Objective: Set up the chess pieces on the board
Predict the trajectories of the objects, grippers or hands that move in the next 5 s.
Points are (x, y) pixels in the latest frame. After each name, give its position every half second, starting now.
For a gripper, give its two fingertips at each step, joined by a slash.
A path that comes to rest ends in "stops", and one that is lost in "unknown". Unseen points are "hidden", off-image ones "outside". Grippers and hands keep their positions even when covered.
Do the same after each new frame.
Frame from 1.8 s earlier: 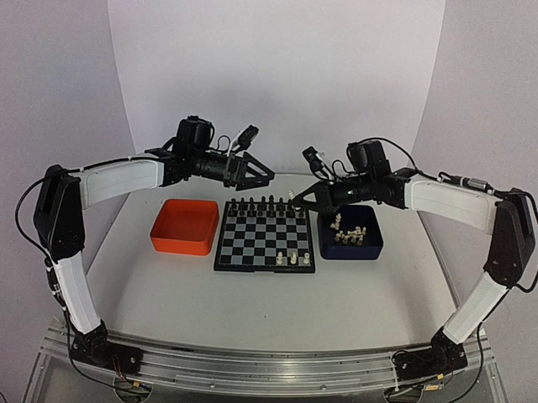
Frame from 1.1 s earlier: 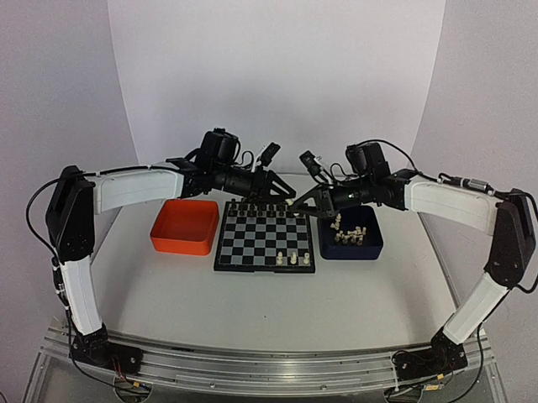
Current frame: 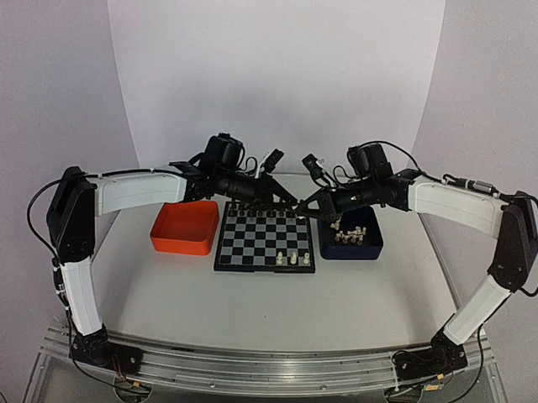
white chess king: (298, 212) (283, 226) (269, 241) (262, 247) hidden (268, 256) stops
robot's left gripper: (294, 205)/(295, 204) (277, 202)/(279, 201) (265, 234)/(269, 235) (262, 242)/(265, 243) (265, 249)/(269, 250) (265, 254)/(269, 255) (268, 253)/(271, 254) (269, 253)/(272, 254) (267, 253)/(275, 255) (262, 245)/(275, 249) (244, 182)/(279, 186)
robot's right gripper: (297, 211)/(298, 210) (298, 215)/(312, 208) (348, 211)/(377, 209) (363, 223)/(393, 221) (368, 225)/(399, 223) (372, 228)/(403, 225) (372, 228)/(403, 225) (373, 228)/(404, 225) (374, 228)/(405, 224) (373, 229)/(404, 225) (365, 228)/(396, 224)

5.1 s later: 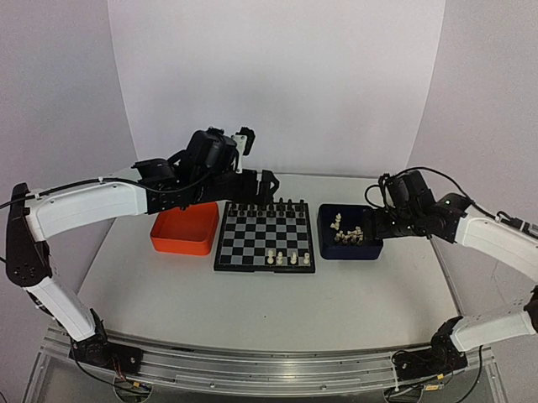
white chess queen: (338, 222) (338, 222) (338, 222) (338, 222) (338, 222) (338, 221) (340, 219) (335, 215) (309, 207) (279, 218) (270, 232)
robot's left gripper: (242, 181)/(277, 186) (201, 162)/(232, 159) (190, 161)/(219, 157) (190, 165)/(219, 161) (191, 164)/(219, 160) (191, 164)/(219, 160) (193, 164)/(220, 160) (194, 164)/(222, 160) (187, 175)/(215, 170) (170, 177)/(199, 170) (164, 185)/(193, 177)
robot's right gripper: (361, 225)/(393, 222) (335, 208)/(363, 212) (334, 210)/(355, 215) (331, 214)/(345, 216) (332, 215)/(343, 216) (335, 217)/(340, 218) (339, 215)/(342, 216) (341, 211)/(344, 211) (316, 197)/(318, 196) (272, 217)/(274, 216) (257, 242)/(258, 240)

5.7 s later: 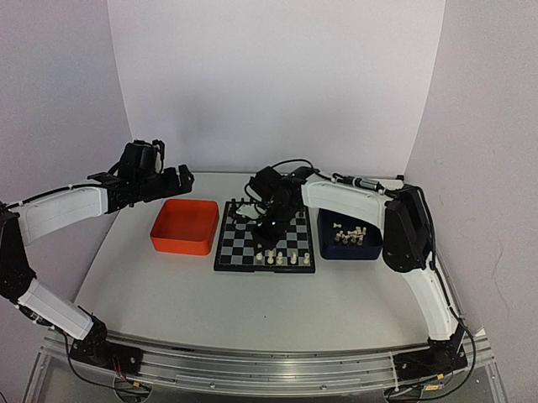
robot's left gripper: (163, 187)/(192, 179) (163, 187)/(192, 179) (164, 190)/(193, 182) (164, 190)/(193, 182) (165, 188)/(194, 180) (166, 182)/(195, 174) (168, 168)/(197, 159) (178, 163)/(206, 153) (181, 154)/(208, 143) stops
robot's right gripper: (257, 250)/(259, 248) (257, 254)/(259, 252) (257, 254)/(259, 252) (255, 258)/(262, 251) (245, 254)/(261, 237) (251, 207)/(273, 196) (310, 188)/(335, 189) (338, 189)/(362, 194) (340, 202)/(364, 206) (342, 210)/(365, 213) (344, 214)/(367, 217)

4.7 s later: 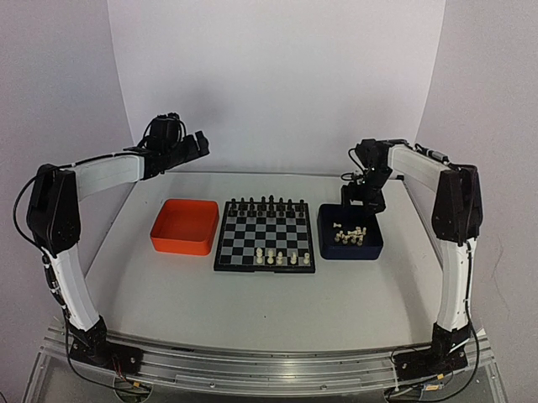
white chess bishop: (354, 233) (354, 233) (354, 233) (354, 233) (354, 233) (354, 233) (354, 233) (354, 232) (354, 229) (354, 226) (353, 217)
robot's left gripper: (180, 154)/(206, 143) (183, 156)/(209, 145) (187, 156)/(213, 145) (190, 154)/(216, 143) (193, 155)/(218, 145) (194, 156)/(219, 145) (195, 159)/(220, 149) stops
robot's right gripper: (342, 212)/(366, 215) (344, 215)/(367, 218) (348, 224)/(366, 221) (357, 229)/(367, 221) (360, 231)/(365, 224) (358, 236)/(362, 231) (358, 237)/(361, 233) (359, 237)/(361, 234) (358, 236)/(361, 233) (358, 236)/(359, 234) (356, 230)/(358, 228)

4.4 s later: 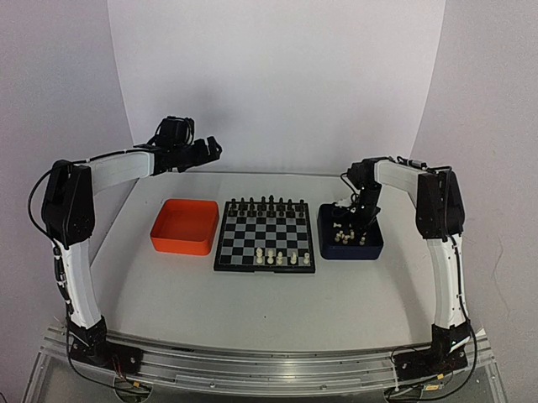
white chess bishop: (354, 228) (353, 219) (352, 210) (326, 185) (294, 202) (293, 199) (292, 196) (287, 197) (246, 213) (239, 241) hidden
robot's left gripper: (195, 160)/(220, 150) (196, 160)/(221, 150) (199, 158)/(223, 148) (226, 160)/(245, 149) (270, 170)/(284, 166) (277, 186)/(289, 183) (284, 192)/(290, 190) (286, 191)/(287, 191) (241, 208)/(243, 208) (236, 237)/(239, 238) (238, 250)/(241, 250)
robot's right gripper: (357, 236)/(359, 234) (357, 233)/(358, 231) (354, 214)/(356, 213) (324, 189)/(325, 187) (296, 208)/(297, 206) (292, 201)/(293, 199) (290, 199)/(291, 197) (288, 202)/(293, 195) (301, 217)/(321, 203) (333, 205)/(363, 198) (342, 208)/(373, 200)

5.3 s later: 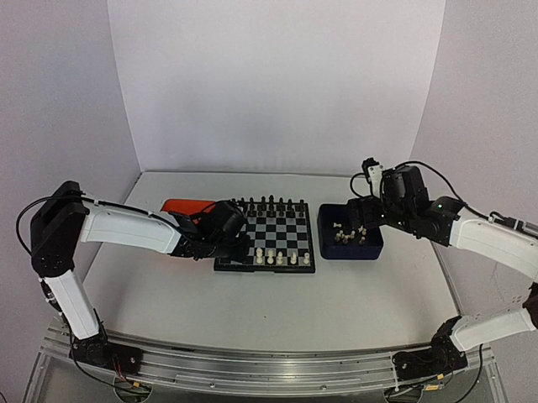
robot's left gripper: (242, 248)/(244, 248) (244, 251)/(246, 252) (246, 253)/(248, 253) (243, 253)/(250, 254) (239, 250)/(250, 252) (209, 195)/(245, 192) (195, 165)/(228, 158) (208, 170)/(238, 165) (206, 169)/(235, 163) (206, 174)/(234, 169) (207, 175)/(235, 169)
robot's right gripper: (346, 208)/(377, 200) (350, 210)/(381, 200) (352, 208)/(383, 198) (353, 208)/(384, 197) (354, 208)/(385, 197) (353, 213)/(384, 202) (353, 204)/(381, 205) (351, 215)/(372, 222) (356, 215)/(369, 221) (355, 226)/(366, 231) (356, 230)/(364, 234)

